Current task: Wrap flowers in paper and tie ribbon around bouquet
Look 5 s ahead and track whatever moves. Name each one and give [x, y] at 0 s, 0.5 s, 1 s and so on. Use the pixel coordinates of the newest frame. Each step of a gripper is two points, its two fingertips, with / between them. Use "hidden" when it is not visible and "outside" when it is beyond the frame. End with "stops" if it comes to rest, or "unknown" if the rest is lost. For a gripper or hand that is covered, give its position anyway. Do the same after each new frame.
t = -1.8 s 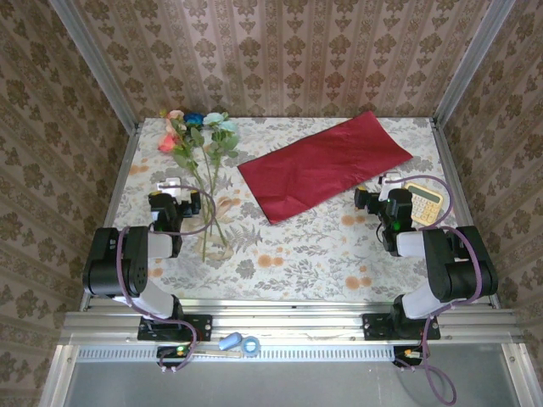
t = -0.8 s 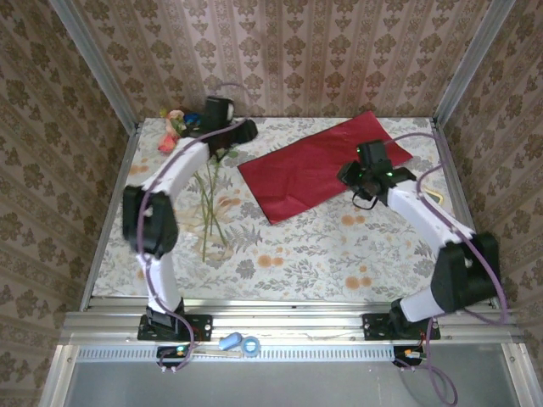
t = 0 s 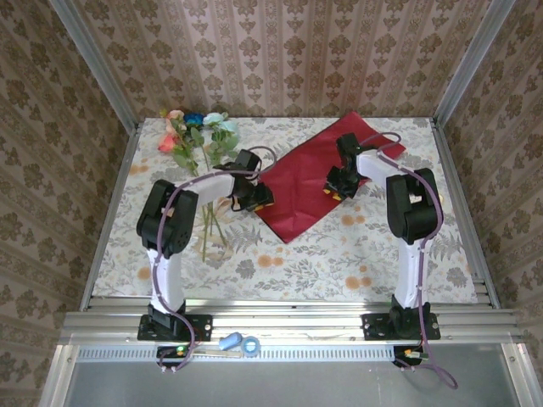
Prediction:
red wrapping paper: [322, 176] [316, 183] [316, 183] [316, 183] [316, 183] [317, 186] [319, 189] [325, 189] [330, 190] [323, 192] [312, 183]
robot's left gripper: [263, 206]/[271, 203] [285, 228]/[294, 222] [223, 194]/[228, 189] [219, 216]/[221, 213] [219, 214]/[221, 211] [227, 212]/[229, 211] [283, 215]/[283, 215] [283, 222]/[283, 221] [271, 231]/[272, 231] [258, 230]/[258, 230] [242, 209]/[243, 209]
robot's right gripper: [328, 192]/[334, 195] [331, 179]/[344, 184] [263, 211]/[282, 204] [250, 228]/[267, 218] [255, 225]/[263, 221] [264, 215]/[265, 214] [306, 208]/[307, 208] [385, 222]/[386, 222] [409, 248]/[410, 249] [410, 248]/[421, 255] [361, 204]/[369, 208]

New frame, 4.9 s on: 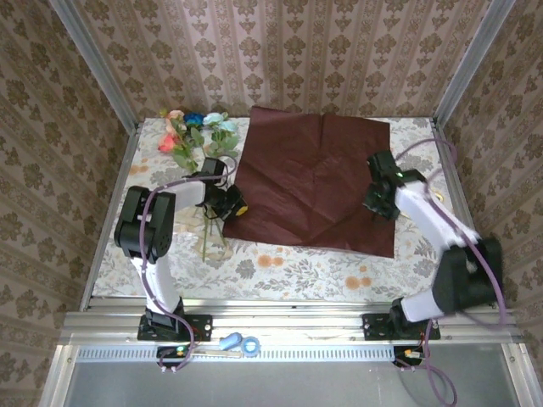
red wrapping paper: [312, 182] [310, 188] [310, 194] [314, 191] [318, 188] [321, 185] [321, 187] [322, 187] [321, 188] [313, 196] [306, 207]
light blue flower stem: [215, 176] [215, 176] [215, 176] [215, 176] [215, 176] [215, 176] [215, 176] [214, 176] [211, 171] [245, 154] [291, 148]
robot's left gripper: [244, 210]/[244, 209] [238, 205]/[238, 205] [231, 190]/[237, 185] [237, 209]/[241, 206] [256, 193]/[261, 188] [223, 178]/[226, 176] [209, 183]/[218, 181] [215, 184]/[216, 184] [209, 177]/[209, 177] [220, 152]/[220, 152] [305, 155]/[305, 154]
robot's right gripper: [374, 206]/[383, 211] [341, 222]/[348, 225] [331, 242]/[339, 245] [348, 234]/[355, 236] [347, 210]/[356, 213] [332, 215]/[340, 218] [333, 221]/[342, 224] [333, 221]/[341, 224] [332, 222]/[340, 225] [319, 230]/[325, 234] [313, 245]/[319, 250]

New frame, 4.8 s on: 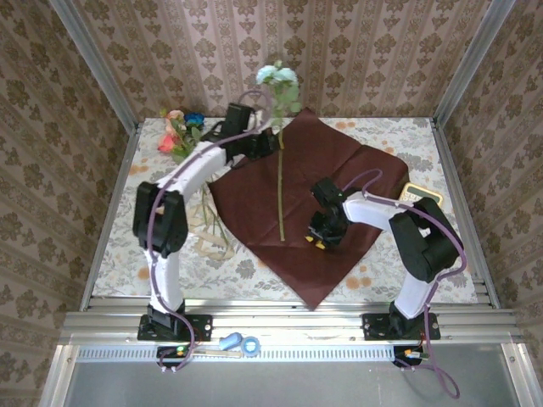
red wrapping paper: [306, 203] [306, 212] [307, 218] stops
light blue flower stem: [280, 141] [306, 158] [308, 176] stops
dark blue rose: [206, 165] [206, 165] [206, 165] [206, 165] [206, 165] [203, 159] [190, 129] [246, 153] [301, 178] [307, 166] [320, 170]
robot's left gripper: [279, 147]/[280, 146] [308, 164]/[309, 163] [272, 147]/[279, 141] [208, 161]/[216, 158] [202, 163]/[210, 161] [206, 159]/[207, 159] [191, 127]/[192, 126] [281, 143]/[281, 143] [303, 167]/[303, 166] [304, 155]/[304, 155] [329, 150]/[329, 150]
robot's right gripper: [311, 239]/[318, 244] [313, 245]/[319, 251] [322, 230]/[333, 237] [332, 211]/[342, 216] [332, 207]/[342, 212] [331, 206]/[342, 212] [333, 197]/[344, 203] [349, 195]/[358, 202] [351, 202]/[361, 209] stops

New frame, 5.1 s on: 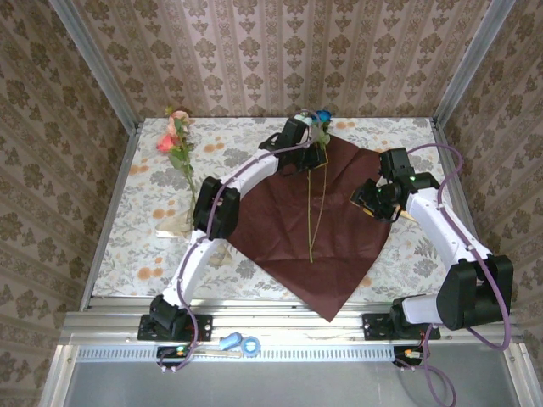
peach flower stem: [185, 162] [185, 162] [185, 162] [185, 162] [185, 162] [185, 162] [177, 159] [251, 153] [296, 159] [294, 167] [297, 177]
robot's left gripper: [326, 161]/[326, 160] [283, 146]/[293, 140] [187, 167]/[195, 163] [192, 202]/[199, 200] [189, 203]/[195, 202] [190, 204]/[192, 204] [189, 194]/[190, 194] [229, 167]/[229, 167] [300, 197]/[300, 197] [298, 207]/[299, 207] [293, 221]/[309, 216]
robot's right gripper: [355, 201]/[365, 208] [353, 198]/[365, 205] [332, 196]/[344, 201] [331, 196]/[343, 201] [329, 198]/[342, 203] [329, 198]/[342, 203] [329, 198]/[341, 203] [333, 196]/[345, 202] [344, 197]/[356, 203] [344, 200]/[356, 206] [343, 202]/[356, 208]

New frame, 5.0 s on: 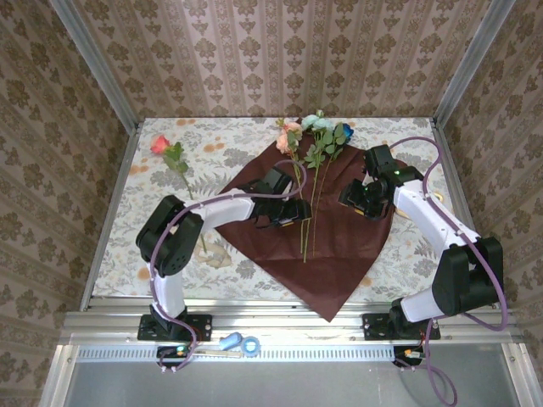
coral pink rose: [183, 186] [183, 186] [183, 186] [187, 186] [173, 163] [251, 149] [317, 167] [311, 172] [306, 173] stops
robot's left gripper: [293, 220]/[309, 216] [191, 168]/[205, 161] [181, 188]/[192, 184] [191, 185]/[192, 185] [175, 161]/[175, 161] [292, 150]/[292, 150] [312, 166]/[320, 164] [267, 189]/[271, 186] [210, 216]/[213, 213] [206, 211]/[210, 207] [207, 203]/[210, 200]
robot's right gripper: [343, 202]/[356, 208] [330, 191]/[344, 195] [325, 193]/[339, 198] [325, 193]/[340, 197] [325, 191]/[339, 196] [347, 187]/[360, 194] [354, 193]/[368, 201] [330, 206]/[344, 211] [289, 232]/[303, 231] [264, 274]/[280, 259] [264, 289]/[276, 272]

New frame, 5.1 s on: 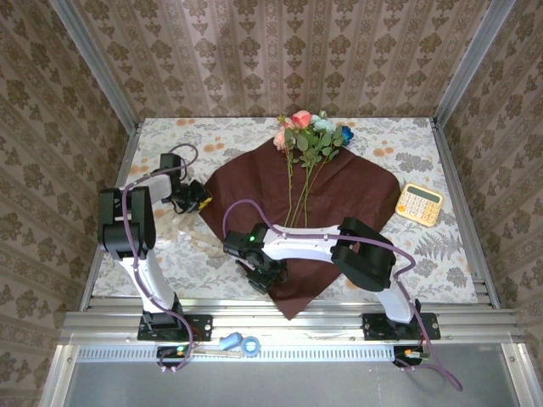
red wrapping paper: [297, 219] [296, 215] [294, 208] [293, 208] [292, 206] [291, 203] stops
robot's left gripper: [206, 202]/[209, 199] [188, 199]/[198, 189] [222, 250]/[232, 236] [237, 256]/[244, 237] [249, 250]/[250, 246] [246, 242]/[246, 242] [247, 240]/[247, 239] [241, 241]/[243, 230] [229, 244]/[236, 230] [231, 247]/[241, 237] [231, 244]/[240, 236]
robot's right gripper: [266, 286]/[275, 273] [267, 273]/[267, 273] [262, 257]/[262, 257] [262, 259]/[262, 259] [262, 262]/[266, 260] [282, 238]/[293, 227] [298, 260]/[306, 236] [289, 237]/[289, 237] [293, 227]/[293, 227] [293, 222]/[293, 222] [296, 222]/[296, 222]

